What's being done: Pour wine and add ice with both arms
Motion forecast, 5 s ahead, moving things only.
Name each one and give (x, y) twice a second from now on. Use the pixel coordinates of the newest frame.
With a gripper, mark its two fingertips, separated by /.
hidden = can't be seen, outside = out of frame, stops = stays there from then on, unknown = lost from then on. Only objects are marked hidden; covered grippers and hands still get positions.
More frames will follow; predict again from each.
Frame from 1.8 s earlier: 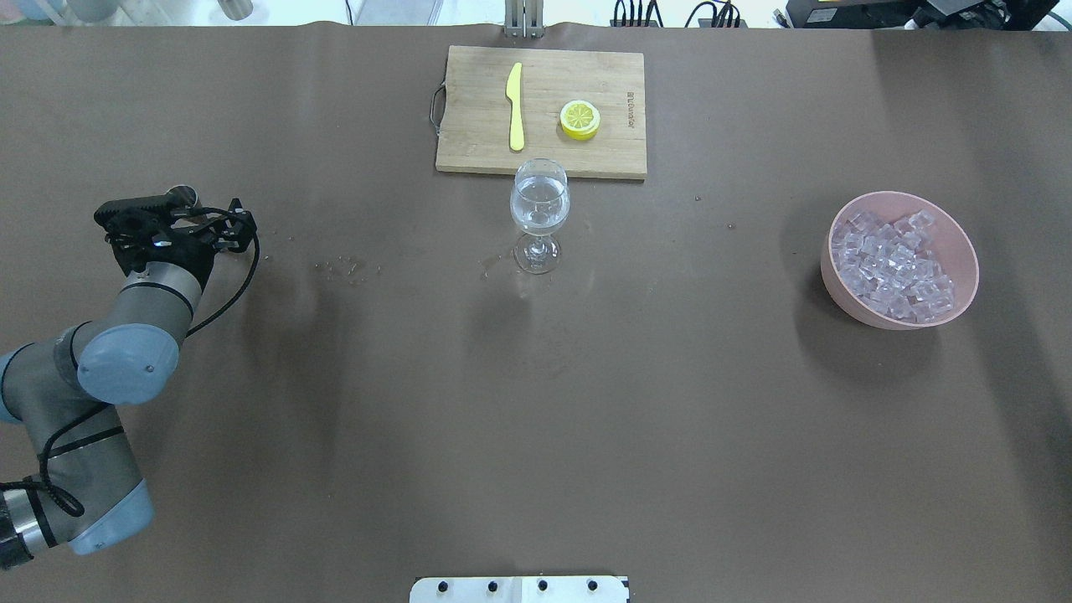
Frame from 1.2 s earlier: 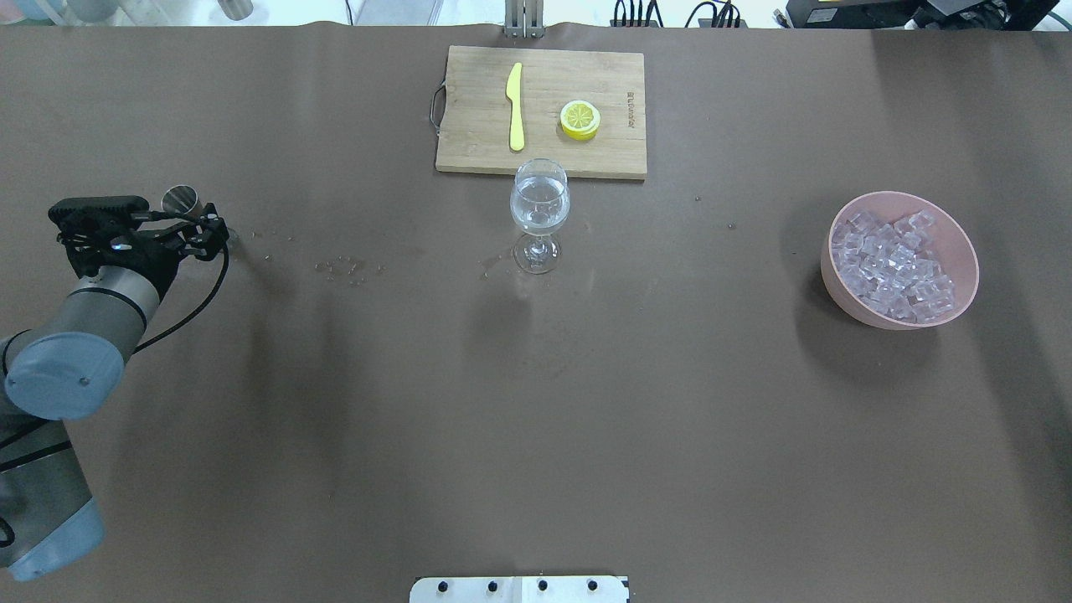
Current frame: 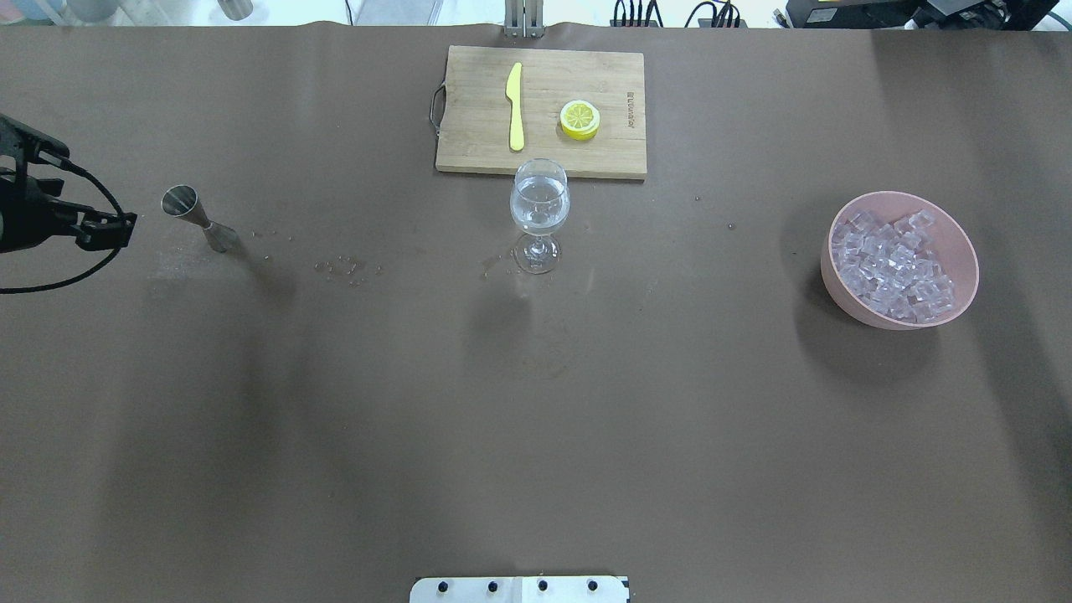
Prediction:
robot's left gripper: (20, 182)/(86, 222) outside outside outside outside outside stops
robot's right gripper: outside outside outside outside (976, 231)/(1042, 239) (874, 259)/(942, 265) (866, 268)/(935, 266) (882, 267)/(924, 263) (895, 265)/(917, 262) (889, 263)/(934, 256) (887, 260)/(925, 253)

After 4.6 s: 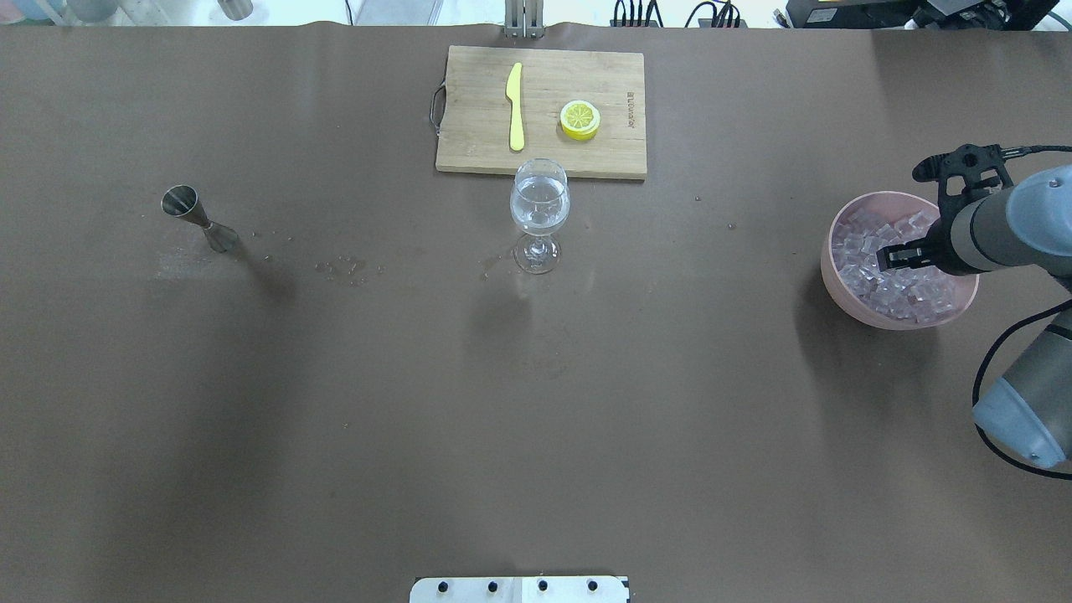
clear ice cube: (883, 260) (883, 260) (885, 257) (899, 227) (862, 172) (750, 160) (621, 166) (576, 167) (550, 170) (539, 175) (539, 199)
robot's right gripper: (888, 263)/(935, 255) (885, 259)/(922, 252) (892, 254)/(915, 250) (899, 223)/(920, 220) (843, 159)/(865, 159) (740, 155)/(763, 160) (610, 157)/(632, 165) (561, 158)/(582, 166) (538, 166)/(559, 174) (523, 159)/(574, 177) (543, 150)/(617, 171)

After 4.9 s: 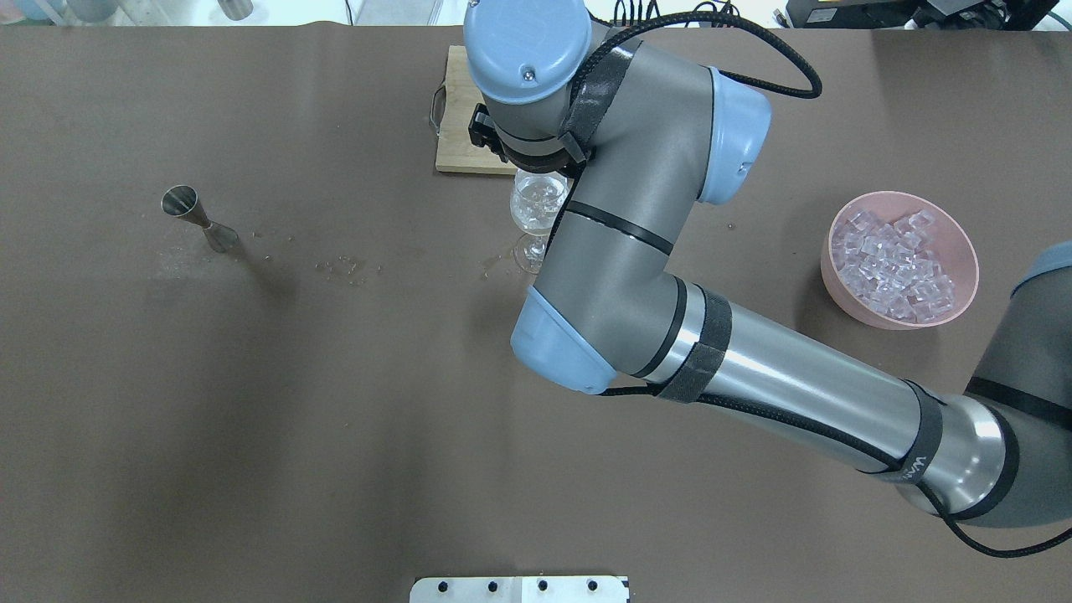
robot's right gripper: (526, 152)/(598, 175) (675, 130)/(754, 144) (866, 143)/(947, 141) (1048, 182)/outside outside outside outside outside outside stops

